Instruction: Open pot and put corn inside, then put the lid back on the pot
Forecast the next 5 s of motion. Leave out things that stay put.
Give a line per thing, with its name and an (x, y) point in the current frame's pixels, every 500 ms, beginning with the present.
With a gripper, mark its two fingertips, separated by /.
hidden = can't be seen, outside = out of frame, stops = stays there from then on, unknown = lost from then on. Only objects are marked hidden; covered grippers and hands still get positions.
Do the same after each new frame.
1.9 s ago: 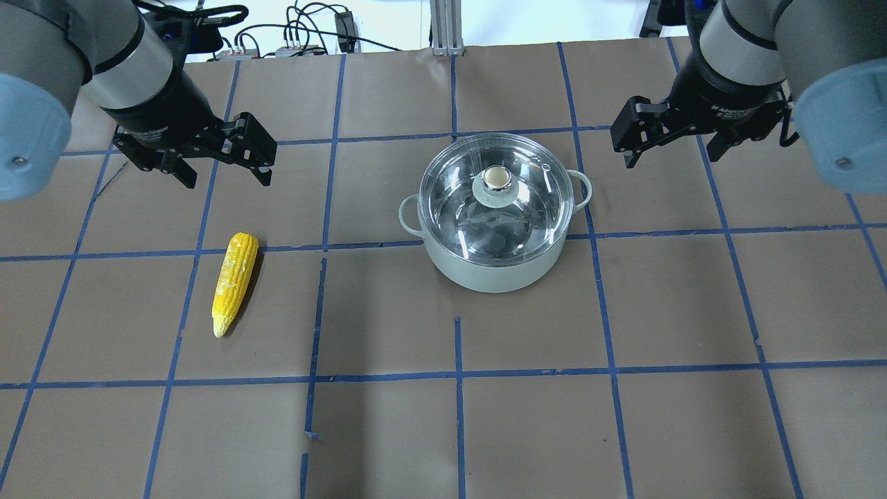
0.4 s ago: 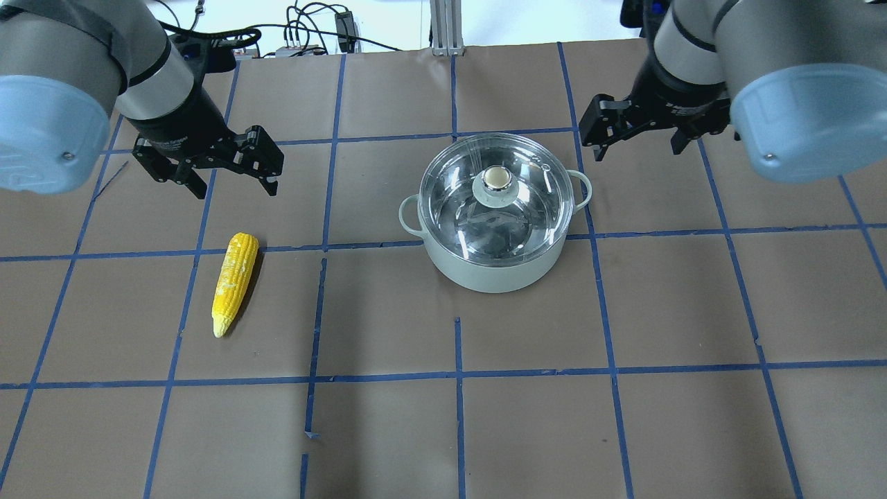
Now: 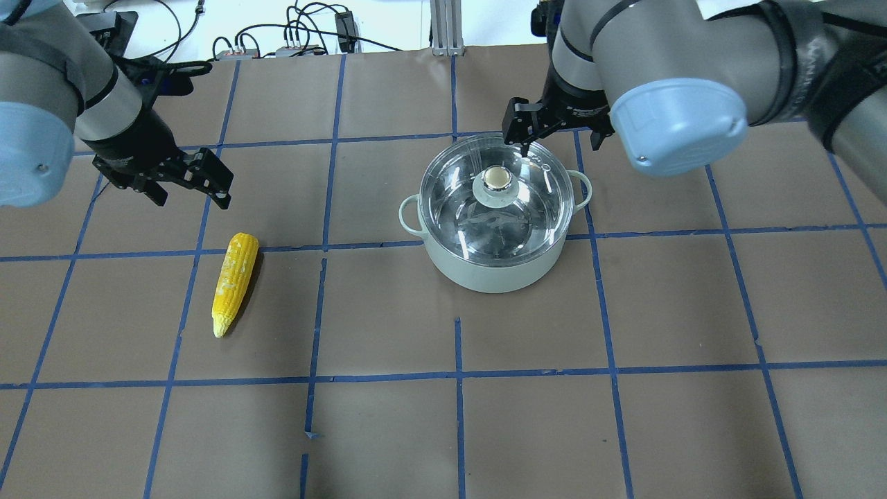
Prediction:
yellow corn cob: (234, 283) (234, 283) (234, 283) (234, 283) (234, 283) (234, 283) (228, 284) (223, 281) (215, 274) (261, 249) (339, 217)
glass pot lid with knob: (495, 198) (495, 198) (495, 198) (495, 198) (495, 198) (497, 198) (499, 195) (528, 169) (610, 157) (659, 173) (669, 192)
robot's left gripper: (169, 201)/(227, 204) (177, 213)/(227, 224) (184, 225)/(228, 239) (194, 244)/(239, 254) (200, 255)/(244, 263) (205, 259)/(248, 266) (208, 257)/(248, 264) (220, 259)/(236, 262) (211, 248)/(222, 249) (224, 216)/(236, 215) (288, 175)/(302, 173)
robot's right gripper: (528, 153)/(593, 147) (483, 164)/(543, 161) (470, 172)/(526, 170) (472, 176)/(524, 173) (476, 184)/(524, 181) (482, 185)/(518, 183) (485, 184)/(516, 183) (493, 153)/(526, 150) (603, 123)/(643, 120) (651, 171)/(695, 169) (657, 195)/(702, 192)

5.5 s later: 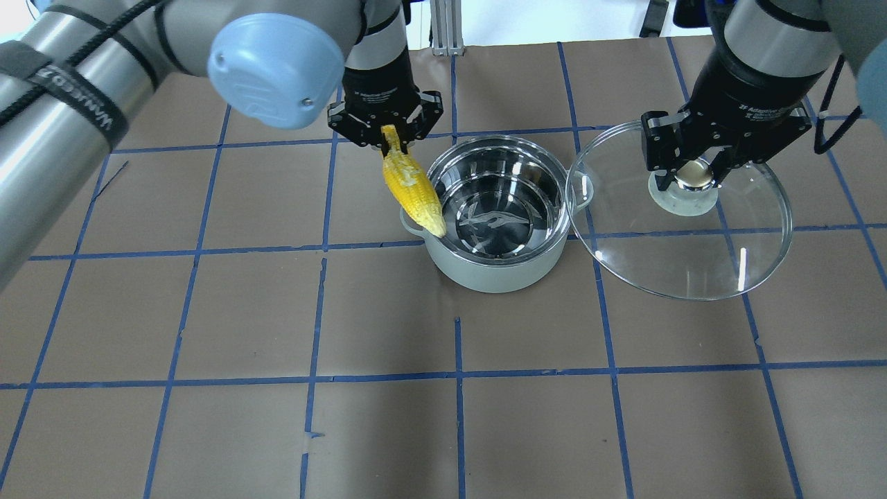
yellow corn cob: (413, 186) (451, 177) (478, 180) (485, 186) (500, 207) stops
glass pot lid with knob: (679, 209) (679, 195) (679, 183) (678, 182) (678, 182) (666, 178) (655, 175) (568, 167) (544, 173) (521, 178) (502, 184)
robot's left gripper: (386, 157)/(401, 156) (451, 138)/(465, 140) (470, 149)/(482, 151) (478, 155)/(491, 158) (459, 157)/(506, 166) (430, 139)/(483, 150) (320, 114)/(375, 128) (226, 170)/(287, 179) (189, 188)/(254, 195) (175, 156)/(241, 162) (189, 157)/(254, 161)
robot's right gripper: (661, 187)/(707, 185) (661, 174)/(705, 172) (663, 162)/(707, 160) (661, 160)/(705, 158) (661, 159)/(705, 157) (661, 160)/(705, 158) (642, 155)/(684, 154) (551, 149)/(588, 148) (506, 158)/(539, 157) (497, 158)/(529, 157) (486, 167)/(517, 165)

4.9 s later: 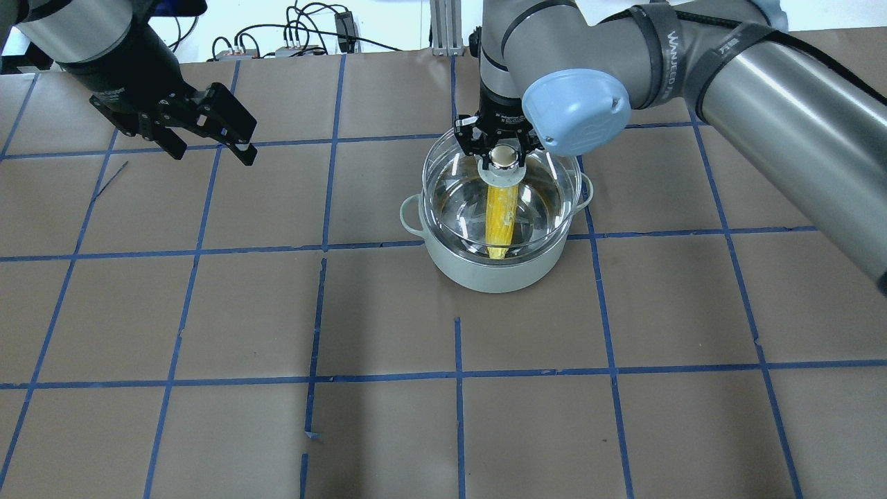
robot's left gripper: (186, 154)/(251, 159) (193, 160)/(257, 165) (200, 169)/(263, 174) stops
robot's right gripper: (489, 165)/(520, 164) (488, 173)/(519, 170) (487, 177)/(518, 173) (484, 180)/(515, 176) (484, 181)/(515, 177) (484, 182)/(514, 177) (470, 179)/(527, 171) (494, 148)/(553, 140) (555, 109)/(621, 105) (624, 119)/(697, 119) (656, 168)/(735, 171)

